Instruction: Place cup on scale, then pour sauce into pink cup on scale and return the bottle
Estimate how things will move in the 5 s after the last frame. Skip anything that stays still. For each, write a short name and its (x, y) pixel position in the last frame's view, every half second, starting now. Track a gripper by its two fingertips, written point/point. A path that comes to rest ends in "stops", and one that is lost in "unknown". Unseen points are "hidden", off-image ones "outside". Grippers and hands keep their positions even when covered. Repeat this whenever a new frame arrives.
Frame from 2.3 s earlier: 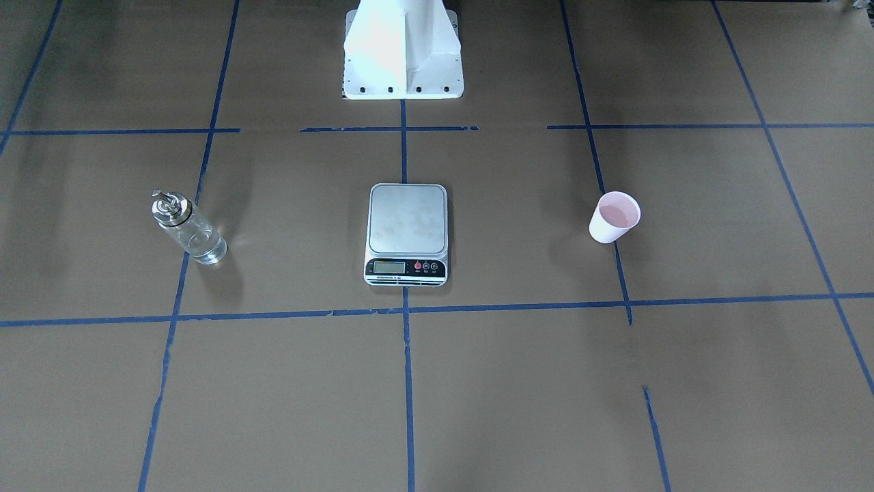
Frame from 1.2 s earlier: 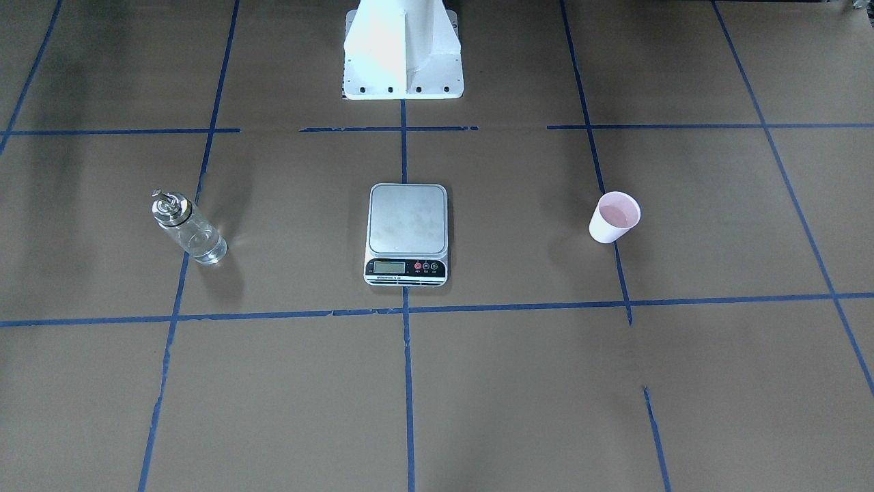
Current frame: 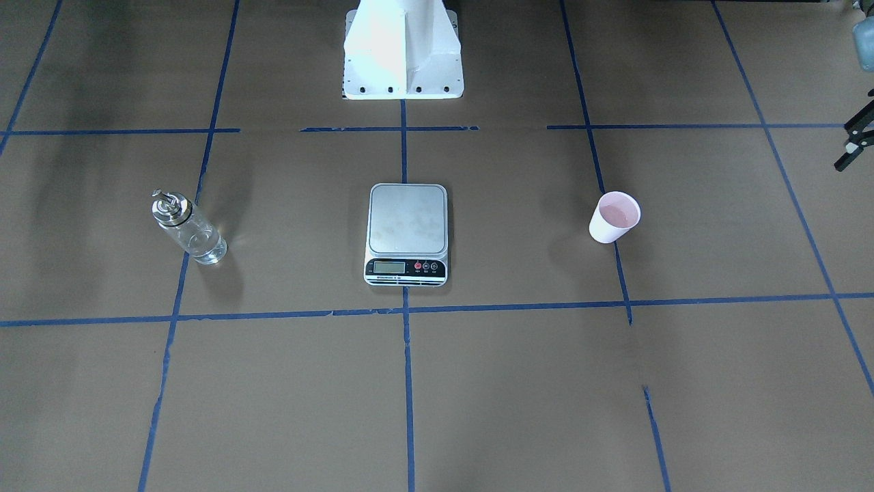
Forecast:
pink cup: (613, 217) (613, 217) (613, 217) (613, 217) (613, 217) (613, 217) (608, 215) (597, 210) (533, 216) (461, 223) (399, 228)
robot's left gripper: outside/(843, 172) (832, 210)/(777, 193) (716, 211)/(683, 206) (659, 213)/(632, 209) (653, 217)/(632, 215) (646, 217)/(631, 215) (639, 216)/(630, 215) (625, 210)/(624, 209) (553, 201)/(551, 201) (451, 215)/(449, 216) (421, 225)/(420, 225)

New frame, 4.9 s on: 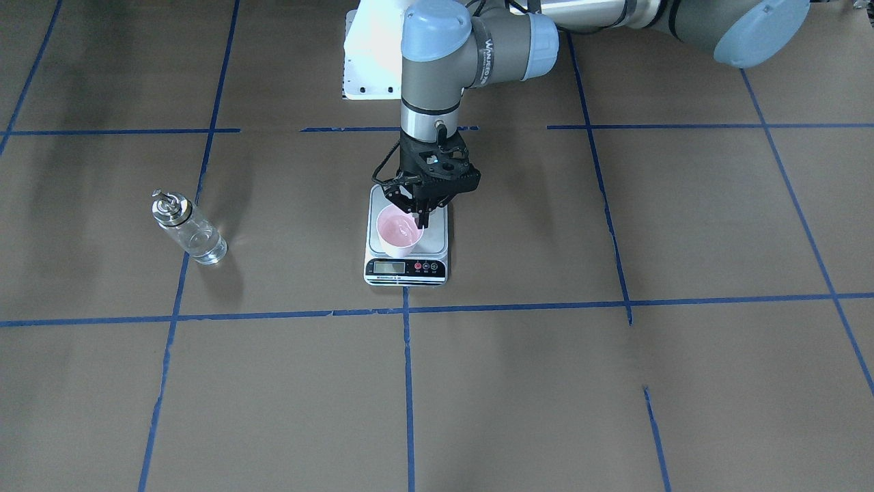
pink cup: (399, 230) (405, 218) (405, 207) (403, 198) stops
robot's left gripper: (421, 225)/(420, 225) (426, 215)/(425, 215) (430, 199)/(428, 199) (429, 194)/(420, 195) (449, 175)/(402, 174) (540, 169)/(485, 158) (757, 199)/(690, 181) outside outside outside outside
robot's right gripper: outside outside outside outside outside outside outside (76, 154)/(18, 171) (182, 116)/(125, 126) (227, 124)/(173, 127) (238, 175)/(187, 178)

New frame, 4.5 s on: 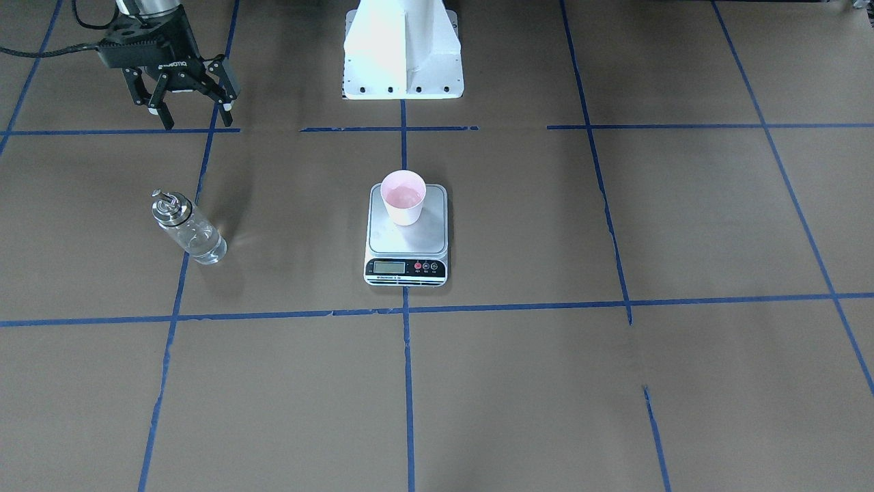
clear glass bottle with metal spout: (191, 230) (191, 230) (191, 230) (191, 230) (191, 230) (191, 230) (191, 229) (190, 229) (192, 226) (197, 221) (223, 217)
robot's right gripper: (228, 125)/(174, 129) (238, 177)/(187, 181) (230, 200)/(179, 203) (220, 208)/(167, 210) (211, 220)/(156, 220) (214, 231)/(159, 230) (213, 237)/(159, 236) (215, 240)/(163, 239) (213, 243)/(174, 243) (216, 233)/(174, 235) (232, 237)/(186, 243)

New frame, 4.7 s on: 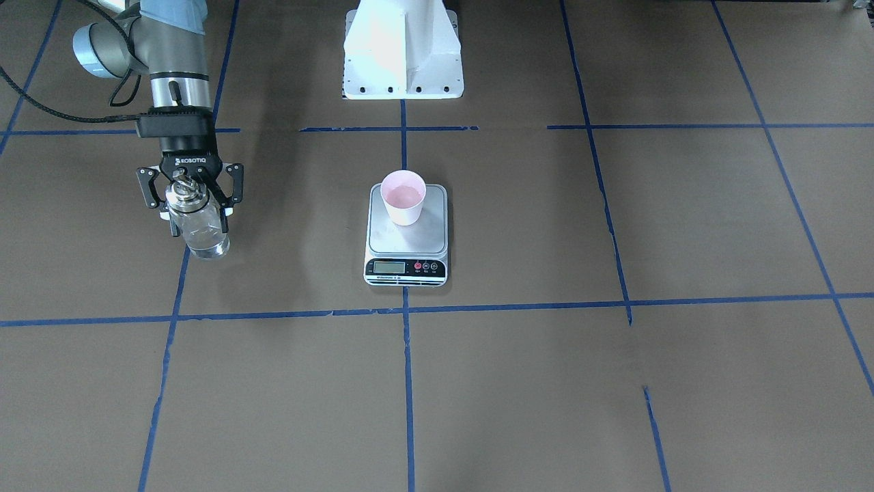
clear glass bottle with metal spout: (198, 220) (235, 215) (272, 210) (297, 208) (310, 209) stops
robot's right gripper: (222, 233)/(179, 236) (235, 239)/(190, 245) (279, 230)/(240, 229) (311, 223)/(289, 212) (313, 224)/(303, 210) (309, 224)/(303, 210) (310, 224)/(309, 208) stops

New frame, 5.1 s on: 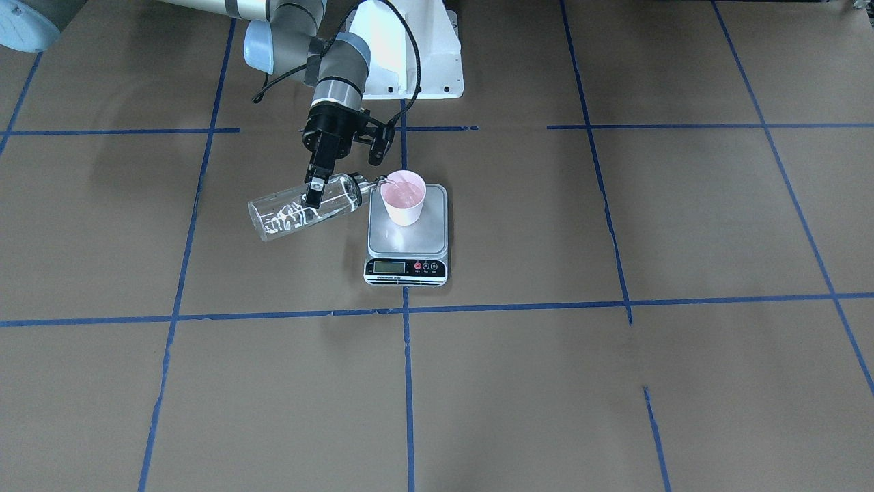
clear glass bottle with metal spout: (307, 208) (307, 208) (307, 208) (309, 207) (312, 206) (323, 205) (315, 205) (291, 205) (252, 210) (211, 216) (205, 217)
robot's right gripper: (306, 223)/(312, 206) (305, 223)/(311, 206) (305, 223)/(311, 206) (306, 223)/(311, 206) (312, 223)/(310, 205) (330, 224)/(309, 212) (347, 217)/(310, 215) (330, 217)/(291, 222) (265, 220)/(224, 224) (229, 229)/(191, 231) (214, 230)/(175, 232)

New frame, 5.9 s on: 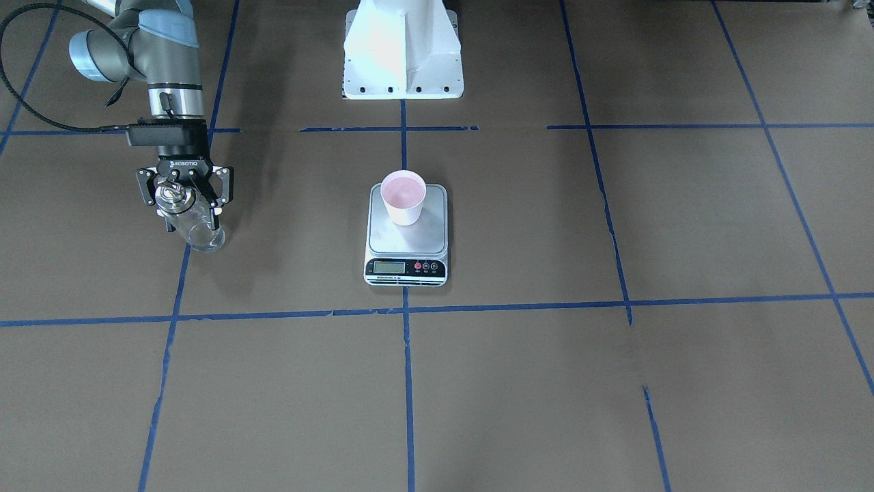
robot's right gripper: (213, 231)/(174, 232) (216, 229)/(173, 231) (220, 225)/(166, 227) (216, 223)/(162, 224) (227, 202)/(174, 206) (210, 188)/(157, 193) (143, 218)/(85, 224) outside outside outside outside

